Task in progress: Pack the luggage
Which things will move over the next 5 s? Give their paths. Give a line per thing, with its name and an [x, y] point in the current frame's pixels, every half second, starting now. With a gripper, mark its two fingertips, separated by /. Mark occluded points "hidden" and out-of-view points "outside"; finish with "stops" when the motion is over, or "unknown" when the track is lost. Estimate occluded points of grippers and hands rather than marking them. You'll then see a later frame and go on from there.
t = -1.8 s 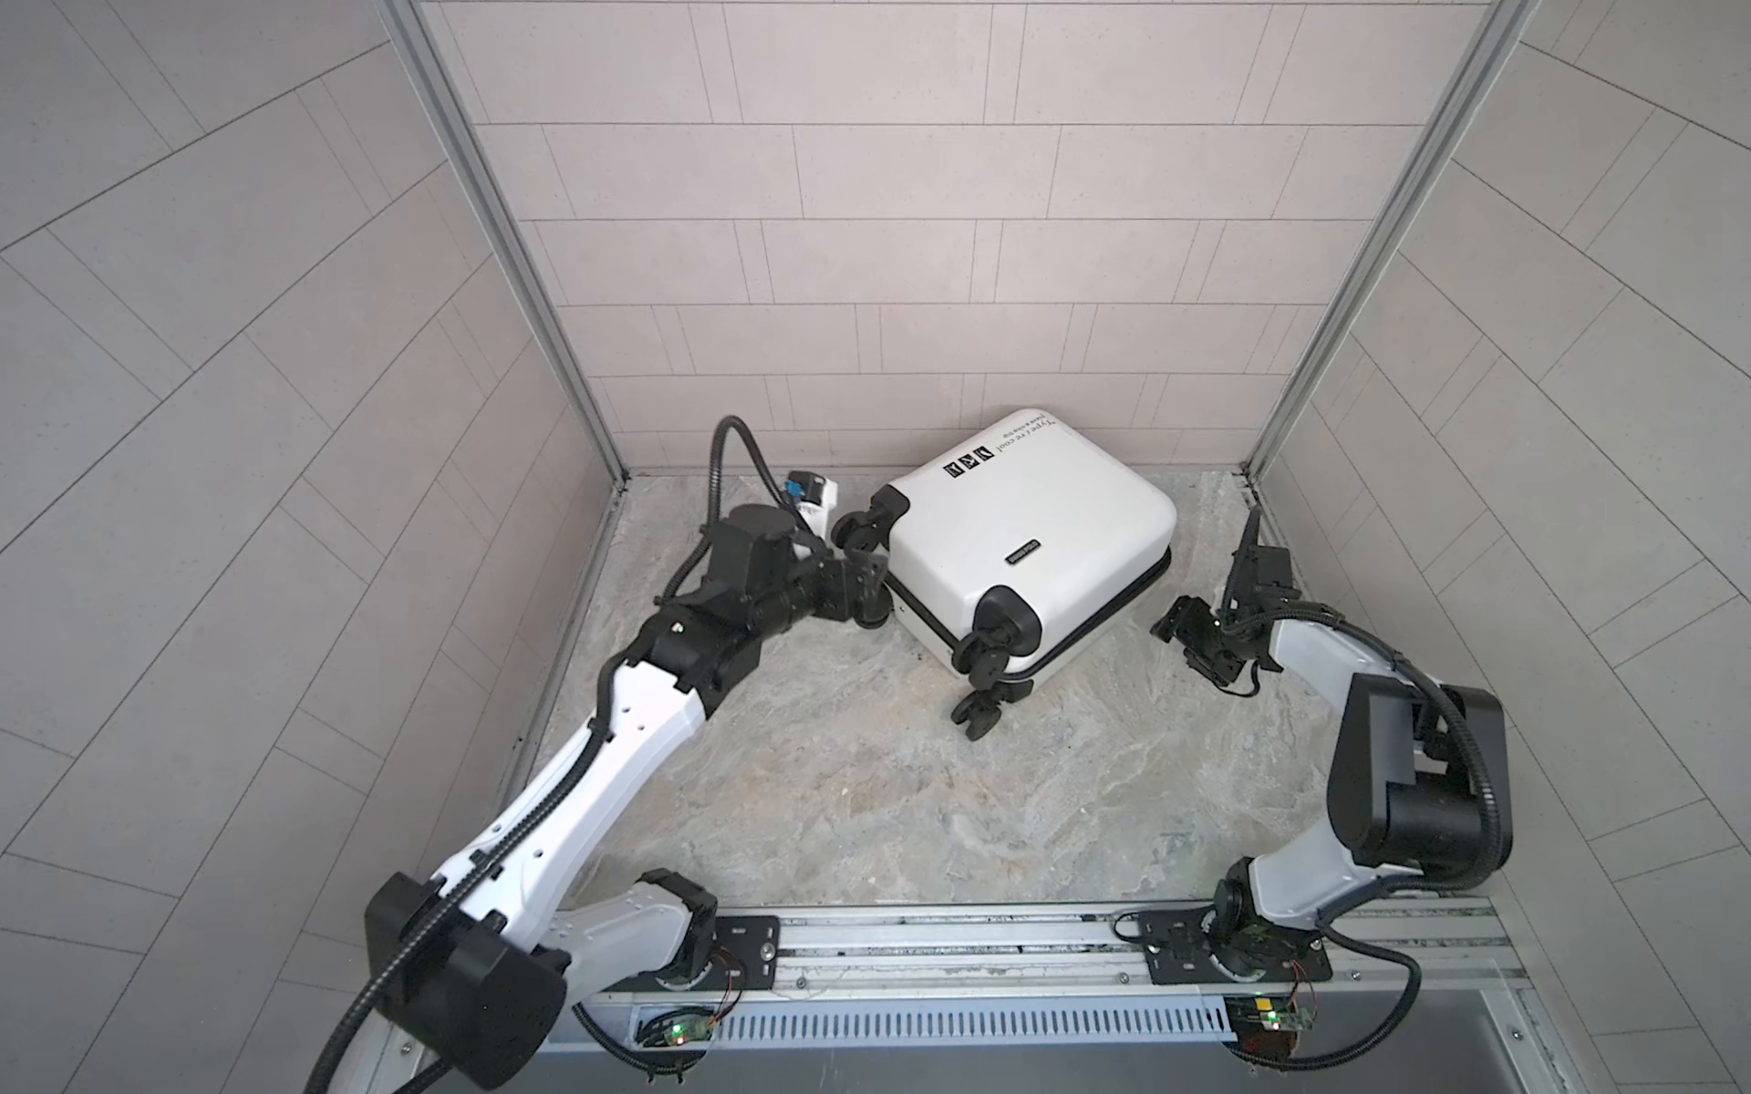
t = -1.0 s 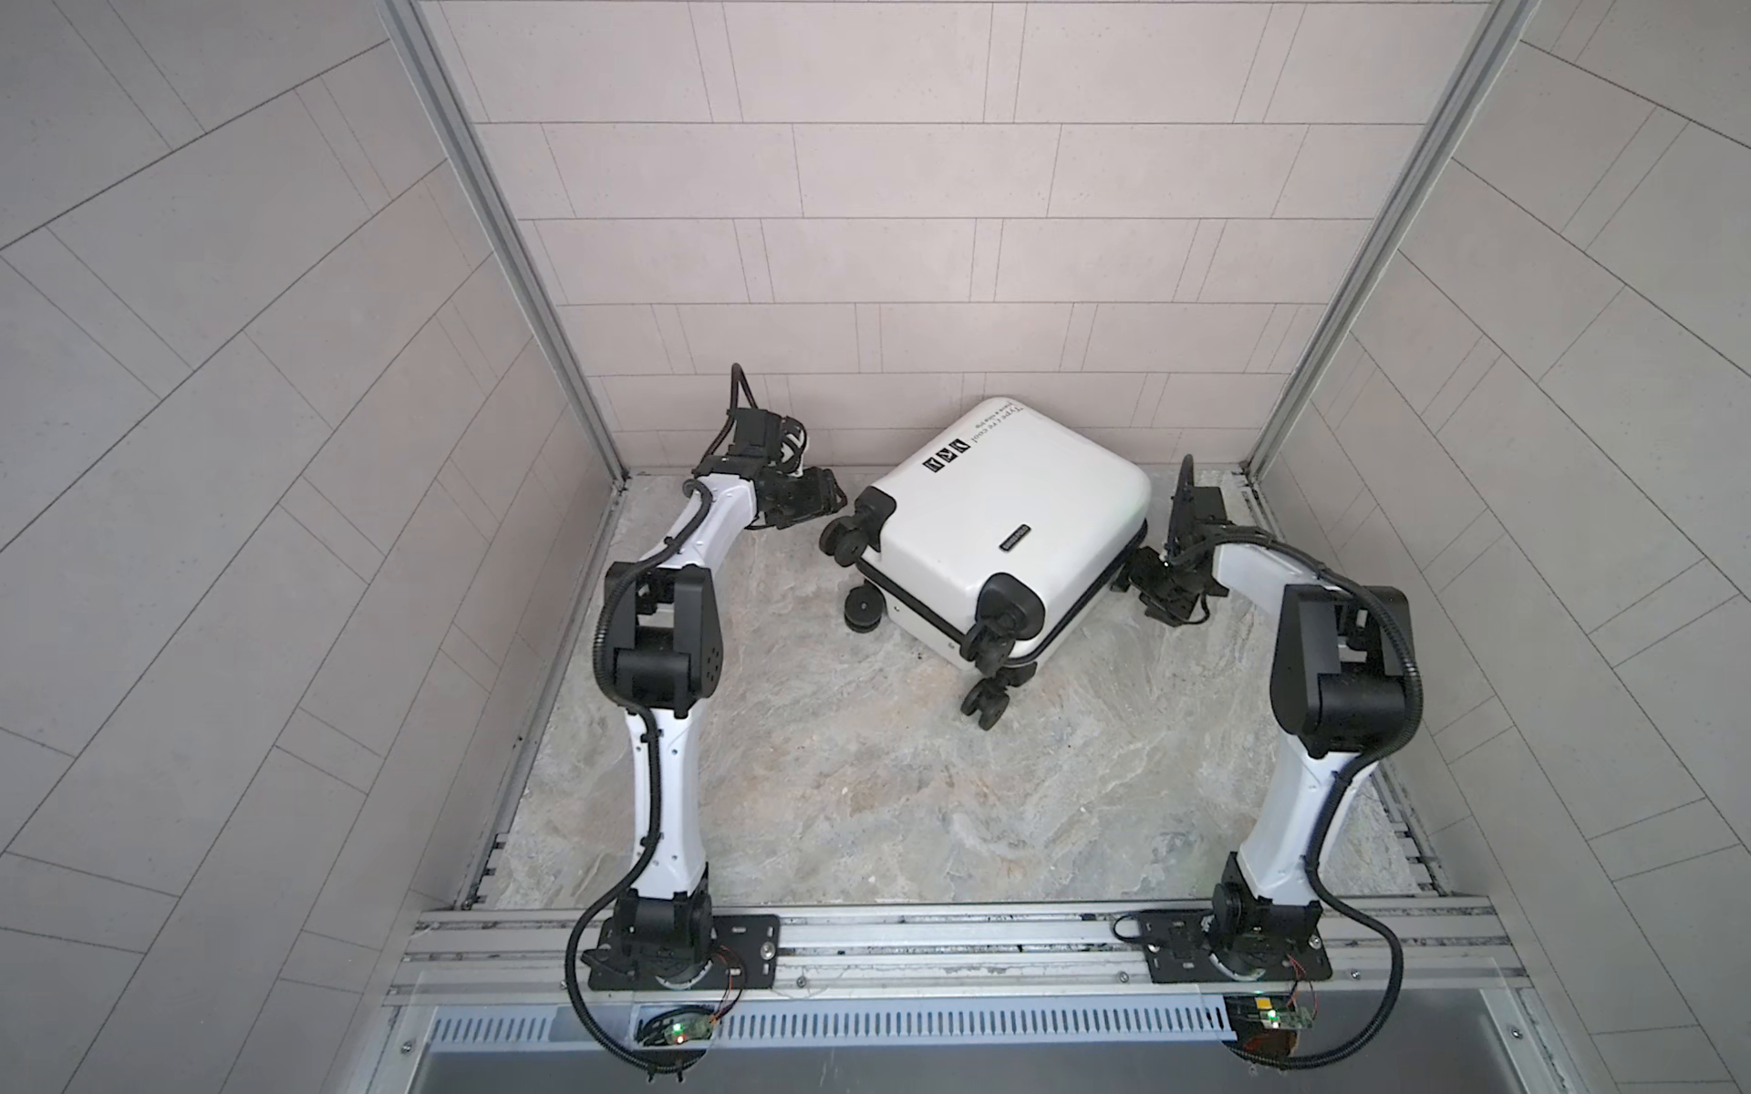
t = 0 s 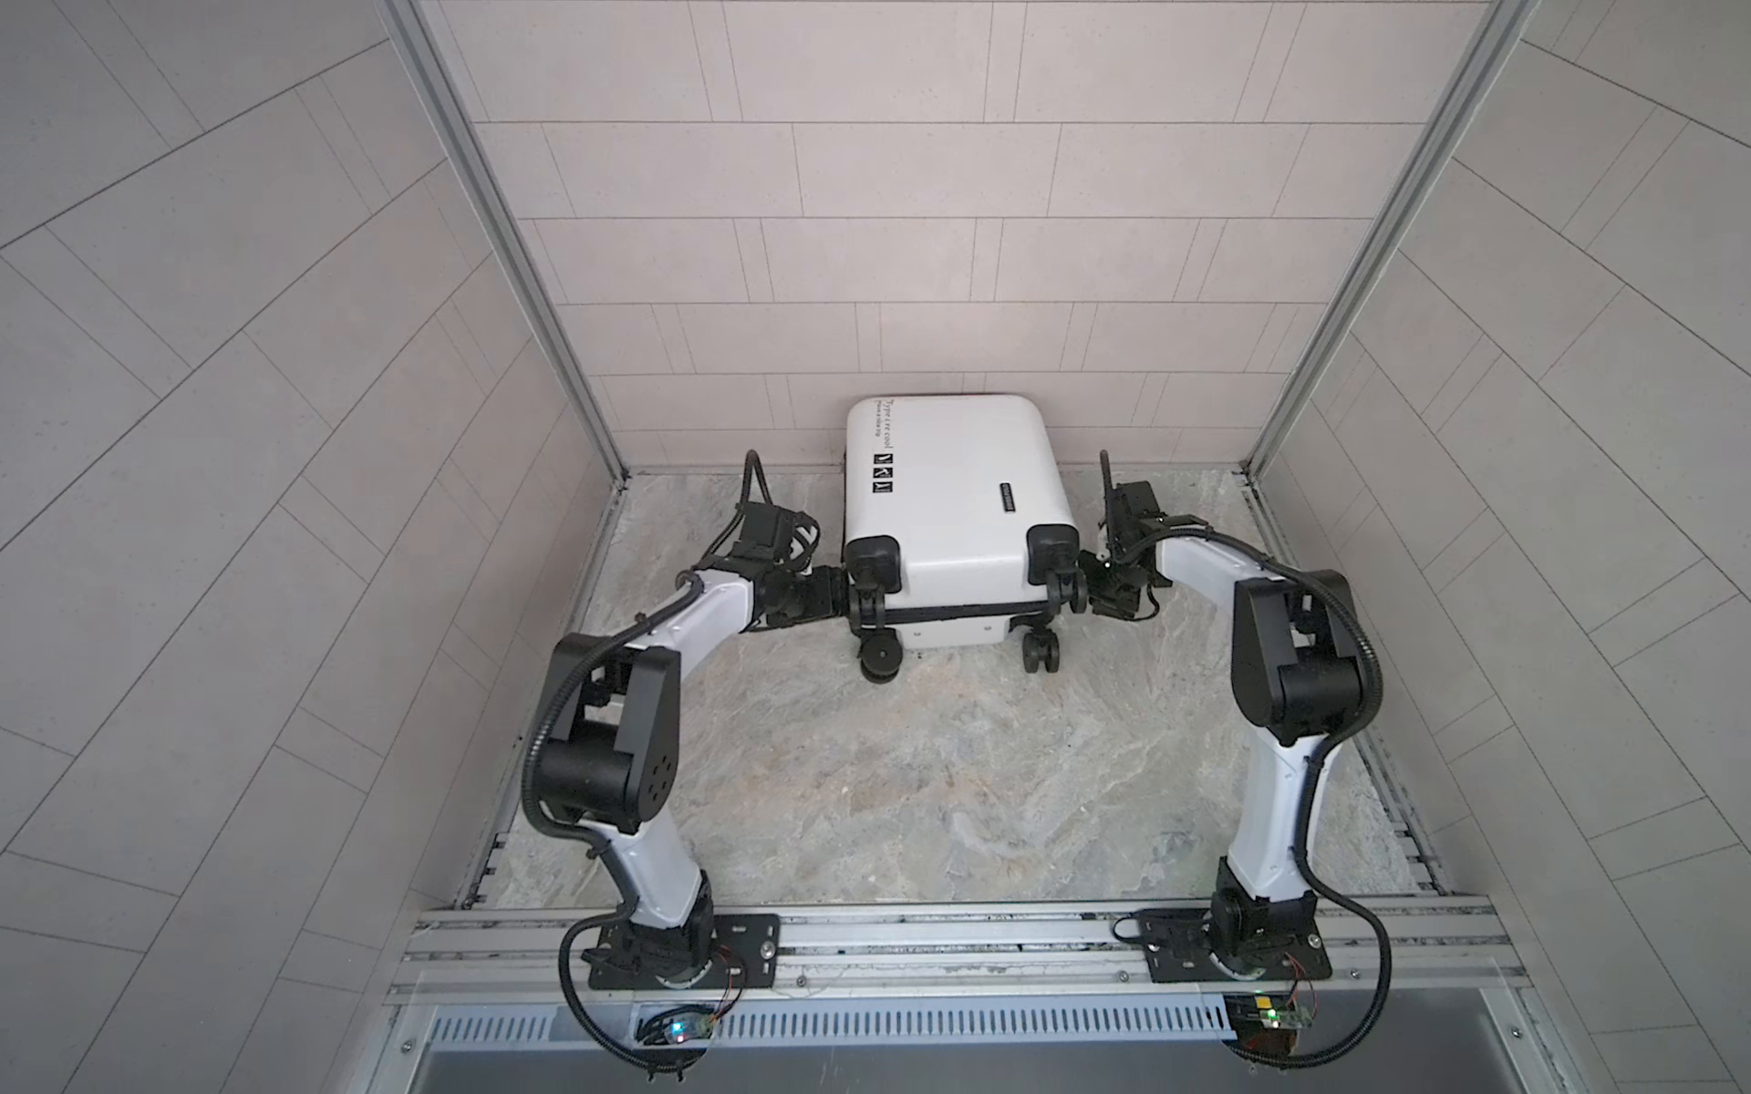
left gripper: [859, 580]/[859, 602] [858, 593]/[856, 623] [830, 627]/[821, 657] [821, 640]/[813, 673] [821, 638]/[814, 673] [821, 637]/[815, 673] [821, 637]/[815, 673] [821, 636]/[816, 672] [823, 634]/[817, 669] [824, 625]/[819, 661] [861, 616]/[857, 654]
right gripper: [1075, 588]/[1078, 561] [1093, 638]/[1108, 608] [1061, 680]/[1069, 653] [1036, 663]/[1041, 636] [1030, 657]/[1035, 632] [1026, 656]/[1033, 629] [1028, 651]/[1036, 627] [1031, 651]/[1040, 629] [1037, 659]/[1049, 635] [1049, 669]/[1060, 646] [1066, 651]/[1069, 623]

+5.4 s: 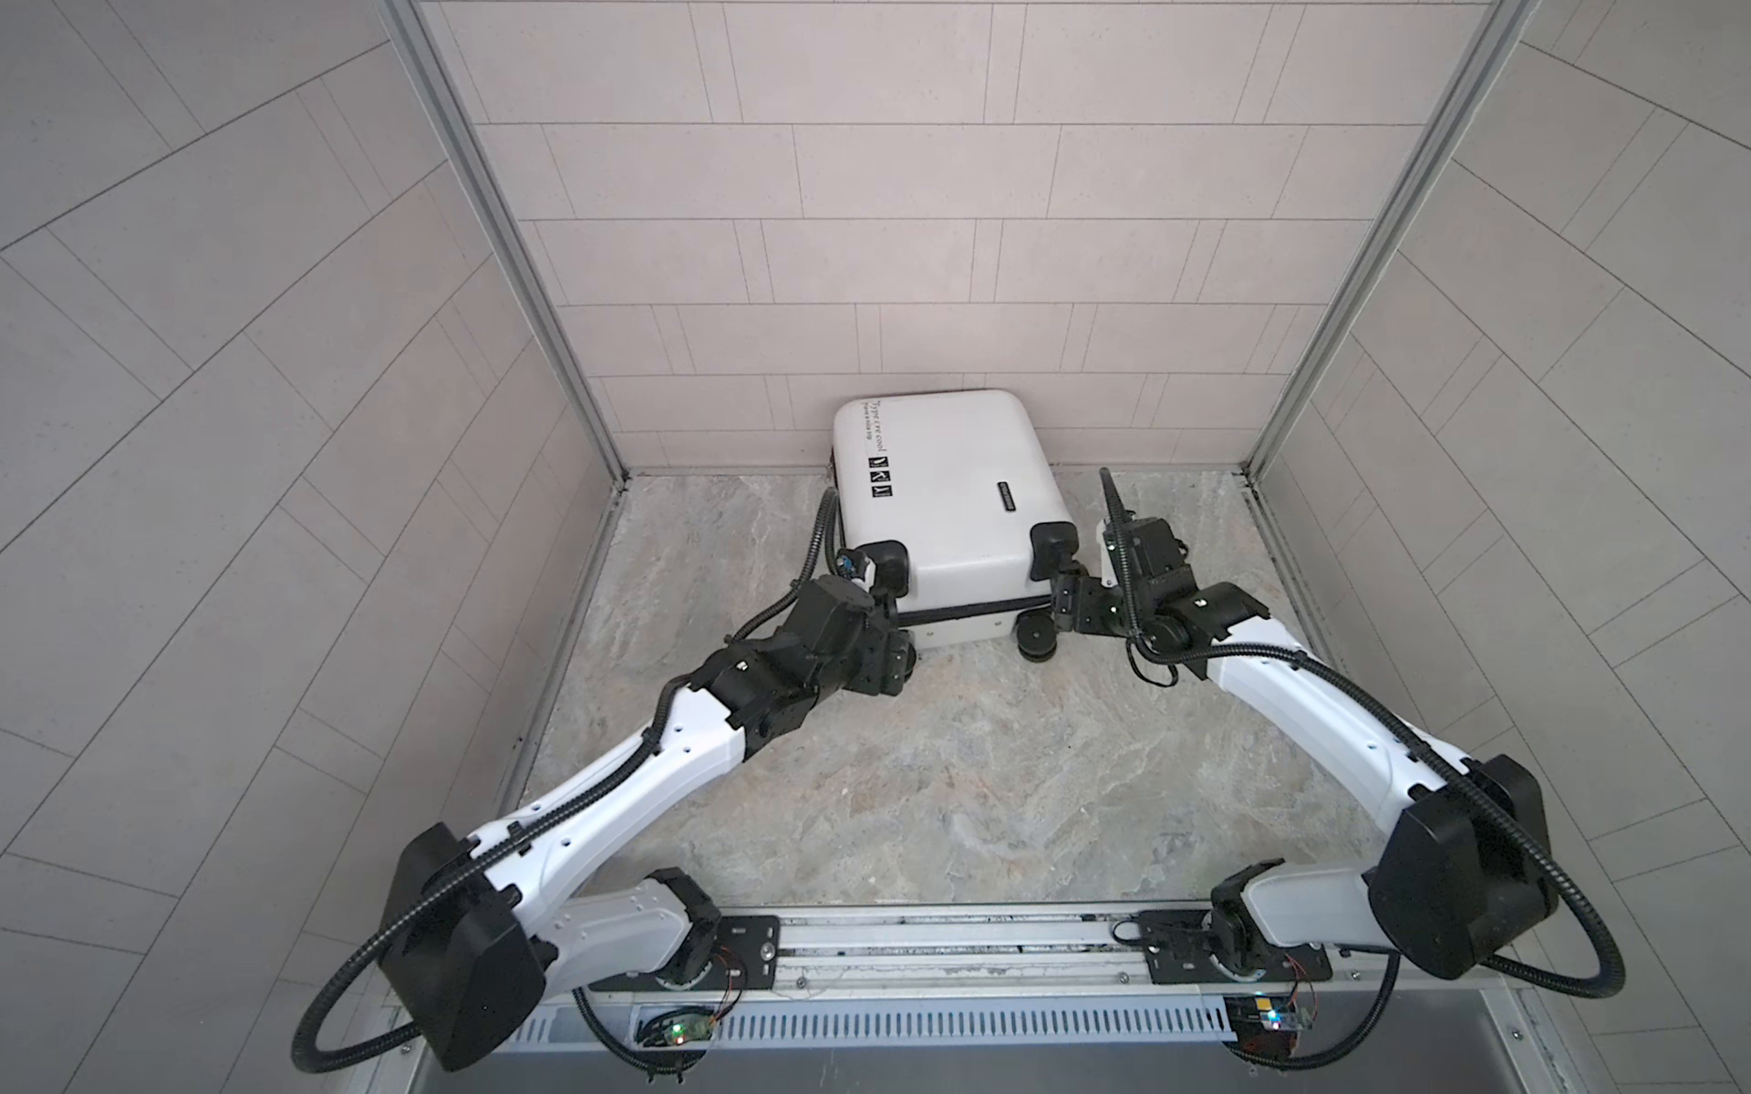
white suitcase with black wheels: [955, 522] [955, 522] [962, 529] [969, 536] [976, 543] [982, 549] [980, 547] [980, 547] [980, 547] [989, 545] [1018, 542]
left gripper: [911, 640]/[903, 678] [911, 596]/[922, 635] [913, 601]/[925, 638] [916, 605]/[929, 641] [919, 612]/[933, 647] [921, 618]/[935, 653] [902, 612]/[916, 647] [832, 594]/[843, 625] [843, 588]/[851, 613] [878, 594]/[885, 614] [908, 625]/[910, 647]
right gripper: [1053, 610]/[1056, 577] [1032, 591]/[1034, 561] [1044, 602]/[1046, 571] [1056, 614]/[1057, 581] [1069, 622]/[1069, 588] [1077, 624]/[1077, 589] [1076, 615]/[1076, 582] [1082, 613]/[1082, 580] [1084, 608]/[1084, 572] [1087, 599]/[1087, 561] [1064, 621]/[1064, 584]

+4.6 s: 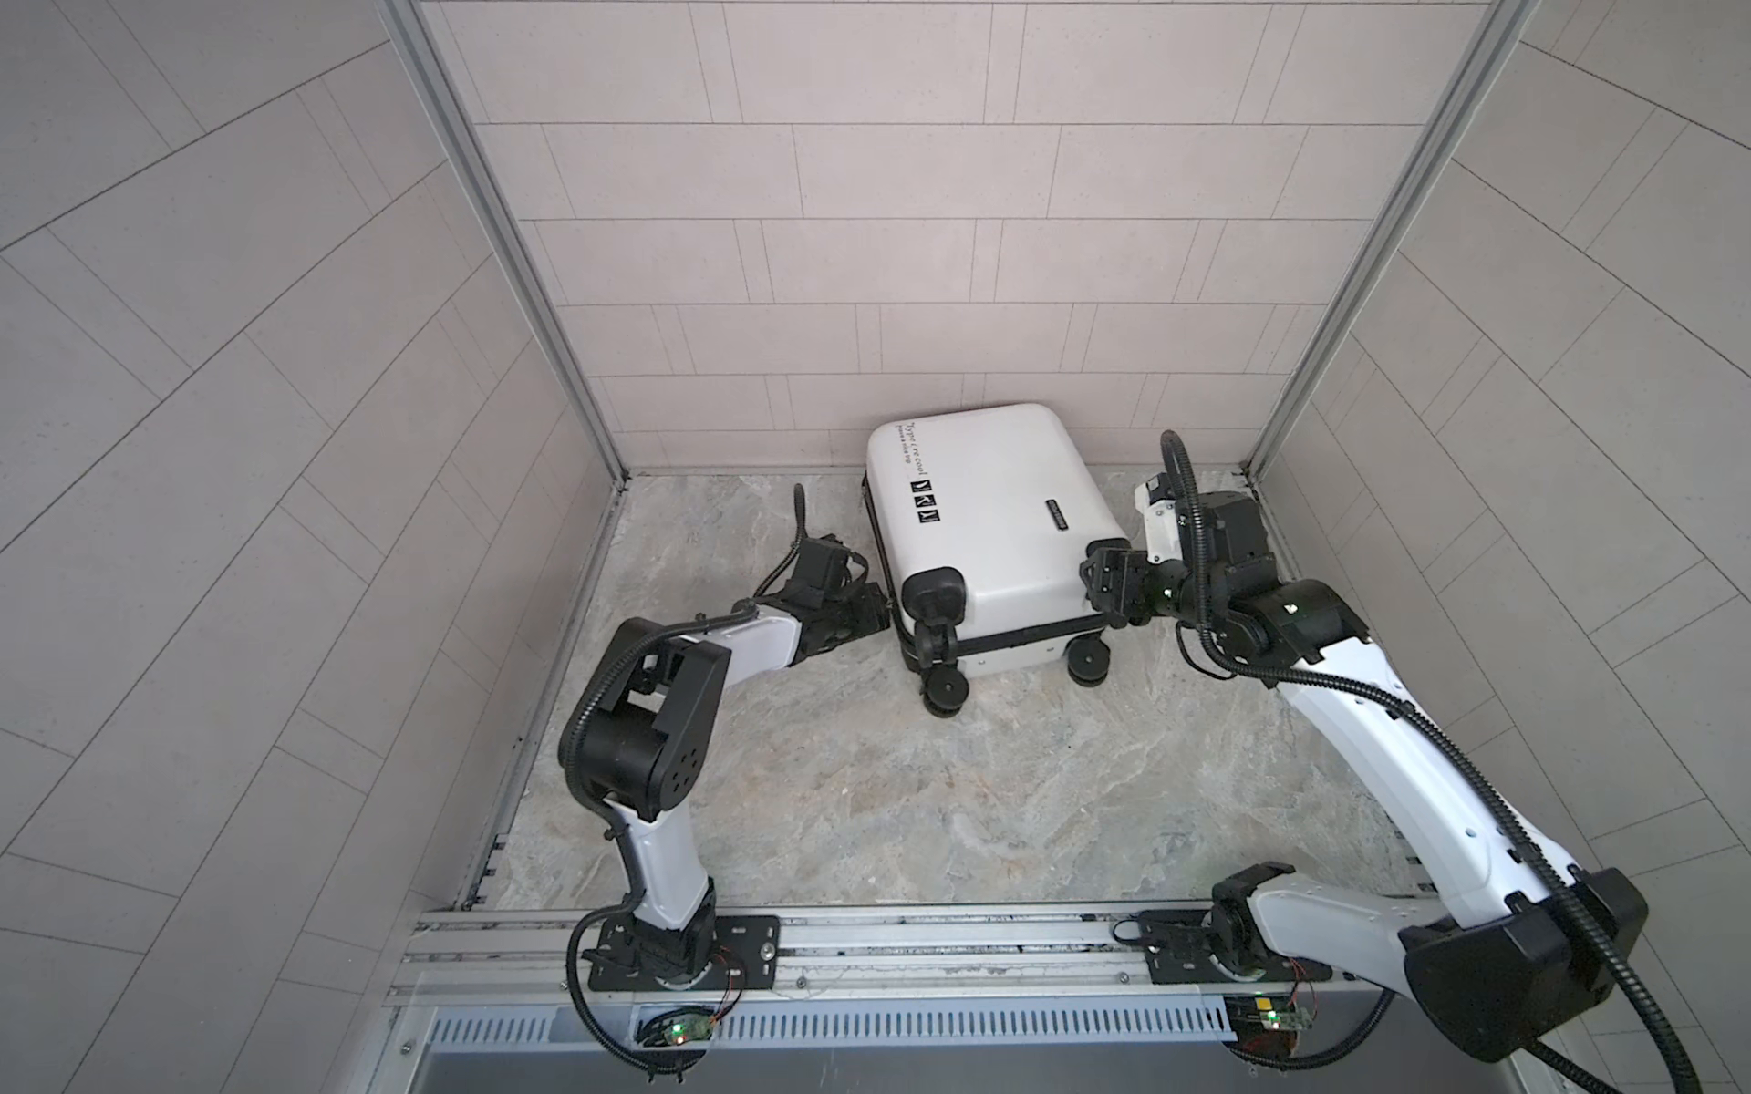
white suitcase with black wheels: [993, 544] [1024, 541] stops
left gripper: [886, 599]/[895, 618] [914, 631]/[913, 654] [937, 654]/[932, 676] [953, 651]/[950, 668] [964, 637]/[961, 653] stops
right gripper: [1089, 596]/[1089, 558] [1058, 627]/[1058, 590] [1033, 652]/[1033, 616] [1021, 661]/[1021, 625] [1018, 659]/[1018, 624] [1018, 659]/[1018, 624] [1018, 659]/[1018, 624] [1018, 659]/[1018, 623] [1018, 657]/[1018, 622] [1013, 653]/[1013, 618] [1001, 646]/[1001, 611]

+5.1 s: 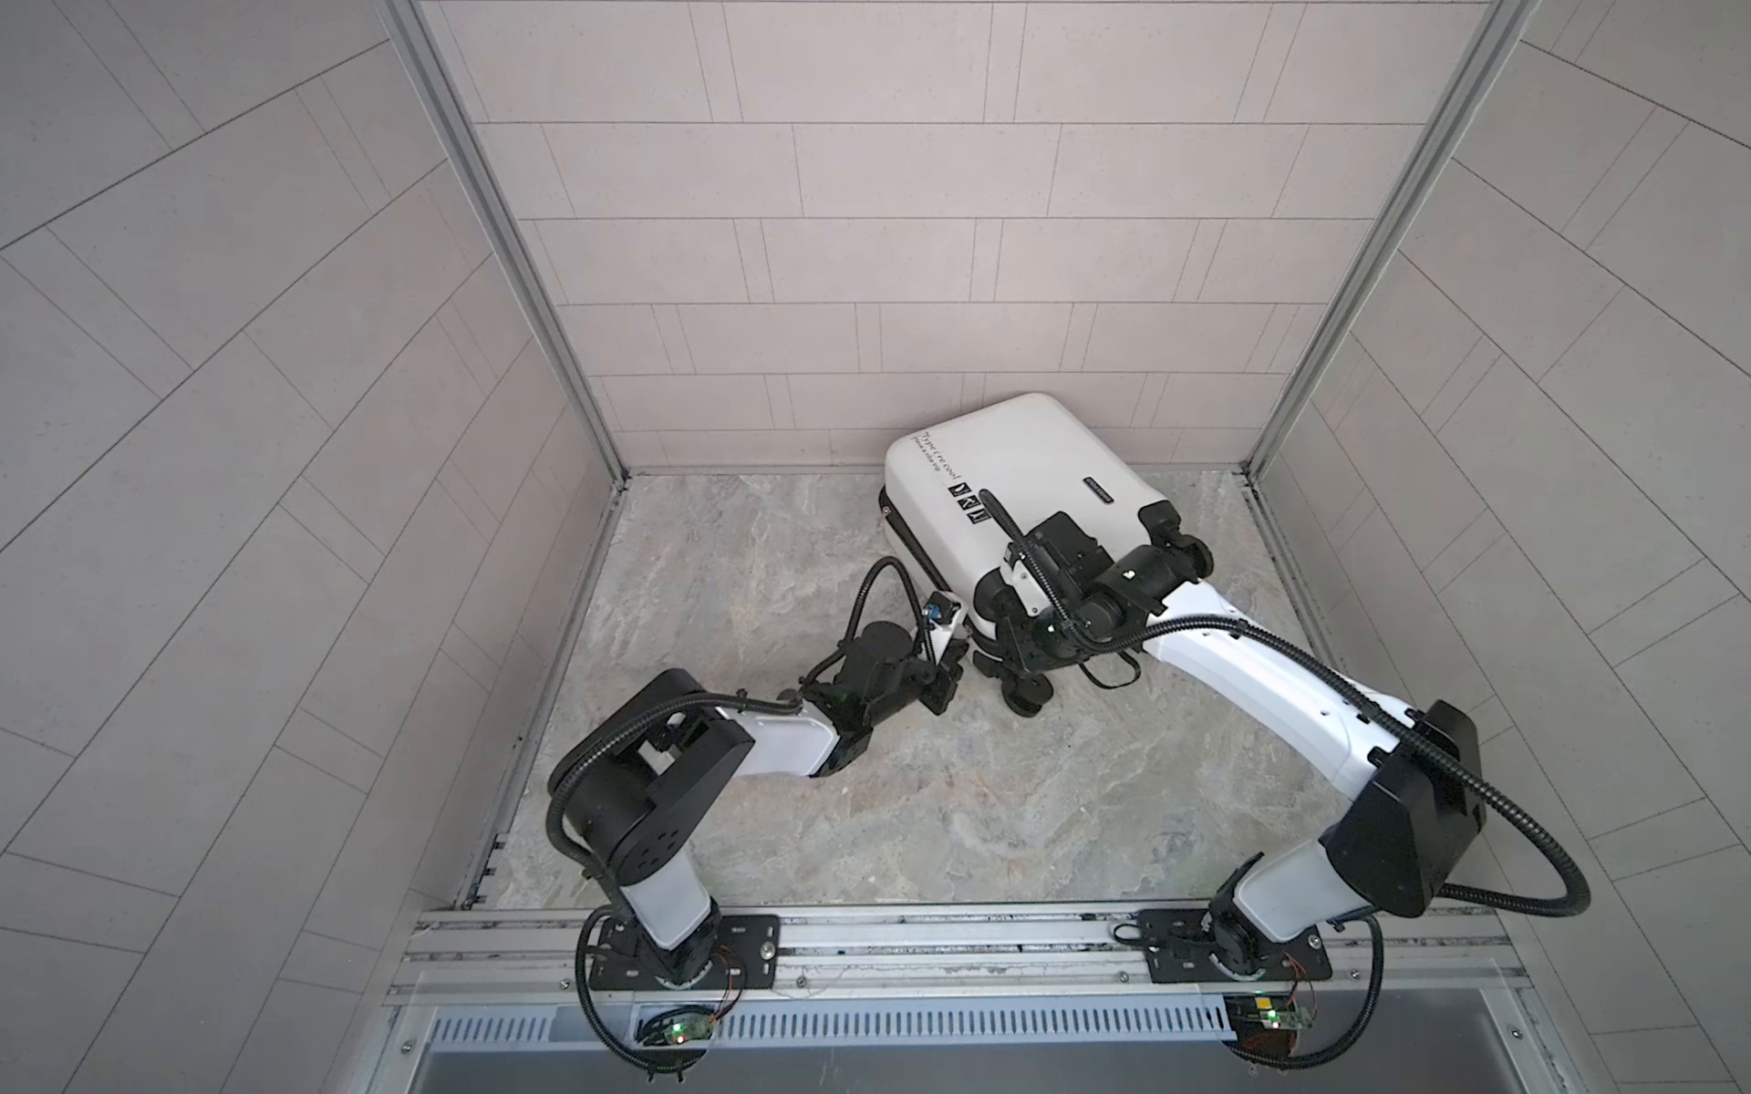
white suitcase with black wheels: [1034, 536] [1032, 539] [1029, 536] [1023, 536] [1019, 540] [1015, 544] [1015, 544] [1015, 544] [1012, 544] [1007, 544] [985, 552]
left gripper: [966, 640]/[963, 654] [966, 648]/[968, 665] [974, 662]/[977, 678] [982, 667]/[985, 681] [990, 671]/[996, 684] [999, 676]/[1007, 686] [999, 676]/[1007, 686] [999, 676]/[1007, 686] [999, 676]/[1007, 686] [999, 676]/[1007, 686] [944, 678]/[952, 689]
right gripper: [999, 645]/[999, 610] [996, 648]/[996, 613] [993, 640]/[993, 604] [985, 637]/[982, 602] [1044, 619]/[1041, 584] [1103, 602]/[1100, 566] [1141, 602]/[1141, 566] [1146, 591]/[1146, 555] [1148, 590]/[1145, 554] [1152, 588]/[1144, 552] [1111, 629]/[1103, 593]

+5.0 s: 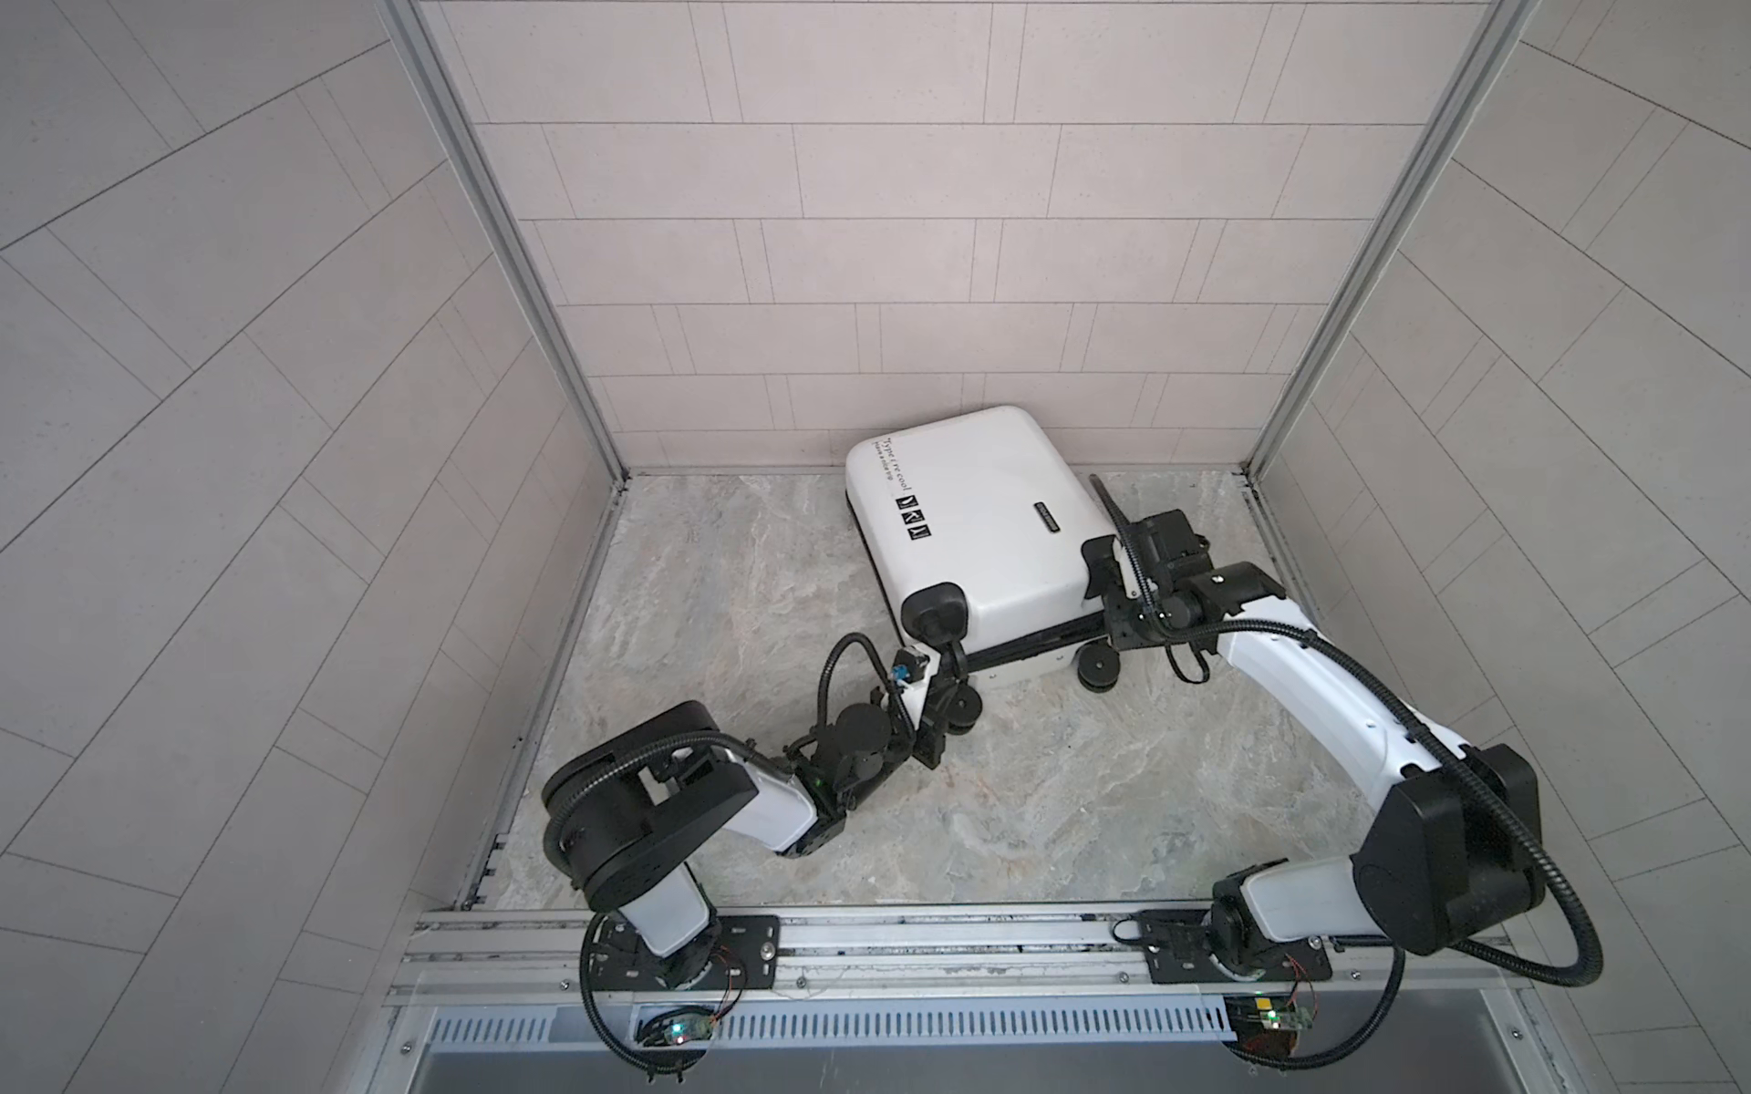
left gripper: [944, 678]/[952, 689] [889, 678]/[900, 686] [914, 674]/[925, 684] [938, 670]/[949, 681] [985, 668]/[996, 679] [1024, 669]/[1037, 684] [1040, 668]/[1058, 690] [1042, 673]/[1068, 709] [978, 661]/[1006, 699] [884, 649]/[915, 671] [875, 648]/[908, 670]
right gripper: [1111, 629]/[1103, 593] [1061, 656]/[1056, 621] [1057, 654]/[1053, 618] [1053, 651]/[1051, 615] [1053, 657]/[1051, 622] [1053, 662]/[1051, 627] [1054, 664]/[1051, 628] [1055, 661]/[1053, 625] [1056, 651]/[1056, 615] [1077, 641]/[1077, 606] [1118, 650]/[1119, 619]

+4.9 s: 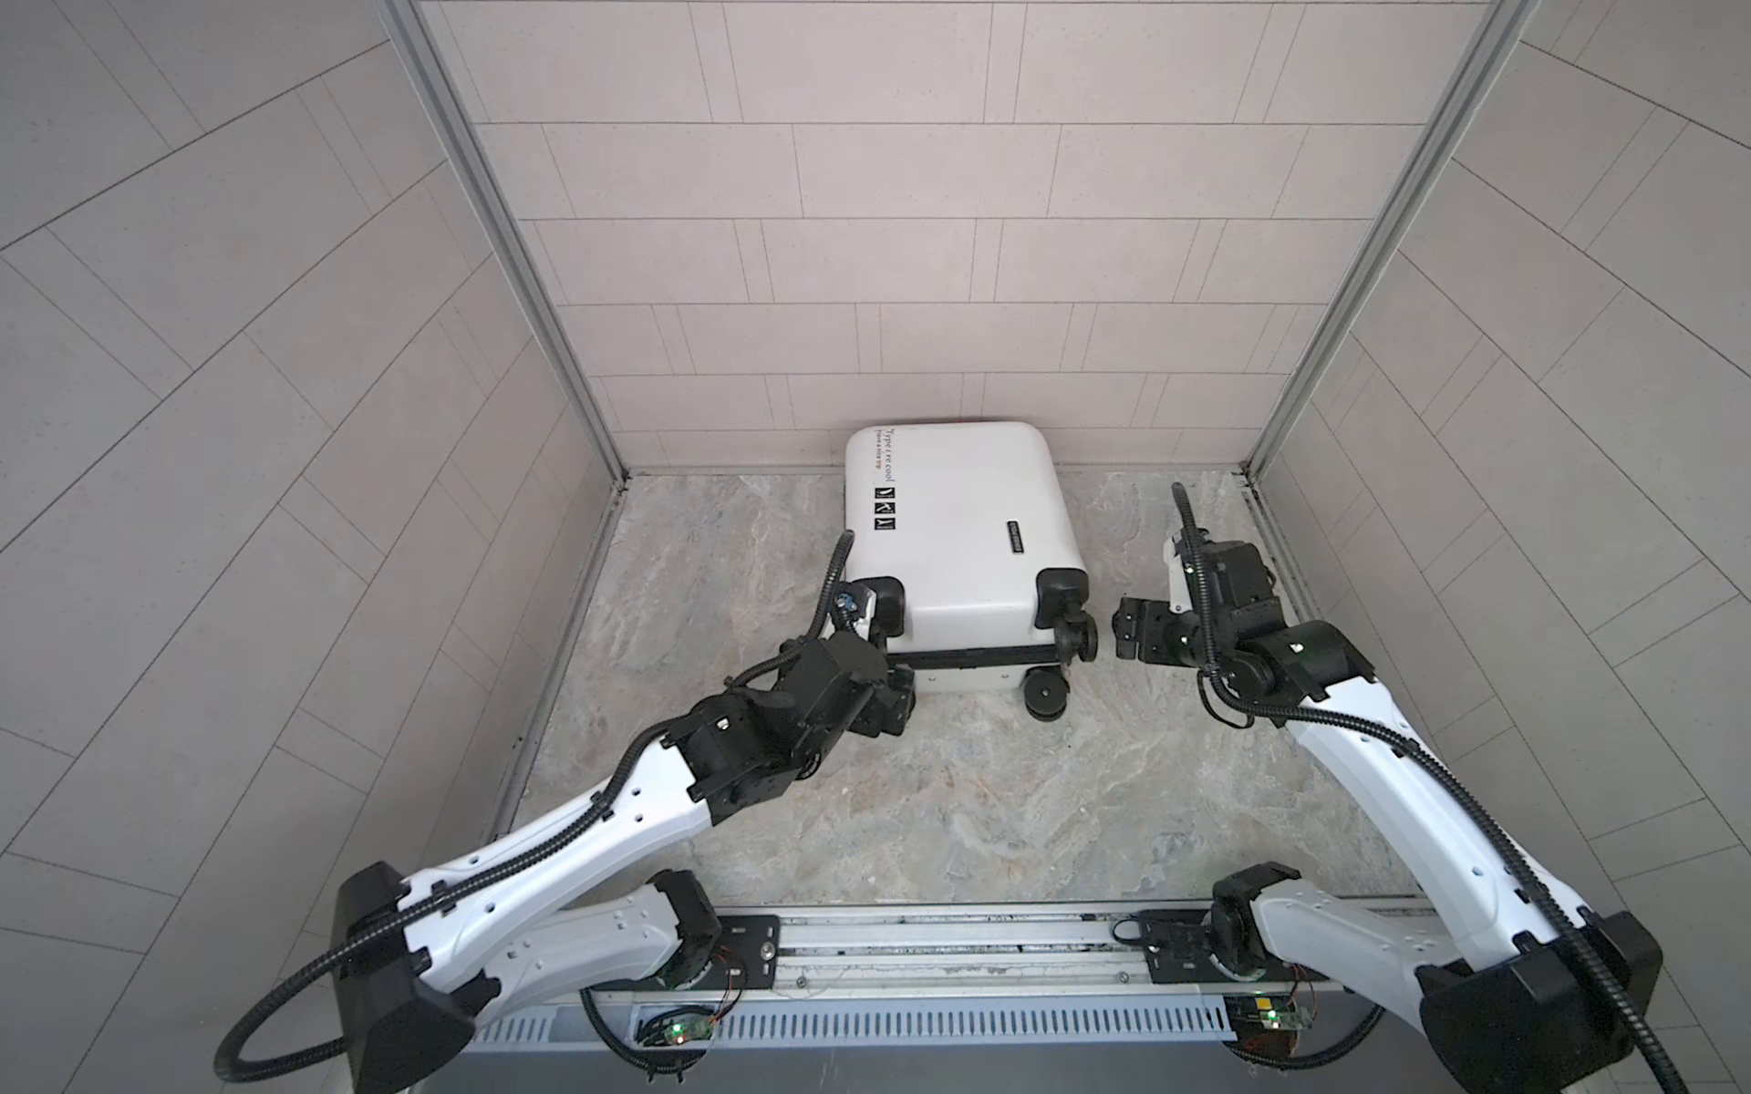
left gripper: [875, 654]/[908, 676] [875, 626]/[908, 645] [873, 624]/[906, 643] [870, 621]/[903, 640] [870, 621]/[903, 640] [870, 621]/[903, 640] [870, 621]/[903, 640] [870, 621]/[903, 640] [863, 619]/[896, 638] [847, 614]/[880, 635] [833, 610]/[865, 633]
right gripper: [1116, 645]/[1116, 613] [1127, 670]/[1130, 643] [1084, 706]/[1092, 692] [1061, 692]/[1067, 676] [1057, 683]/[1062, 668] [1054, 676]/[1060, 662] [1056, 677]/[1063, 662] [1058, 678]/[1066, 662] [1059, 681]/[1067, 669] [1061, 666]/[1067, 655] [1056, 651]/[1062, 640]

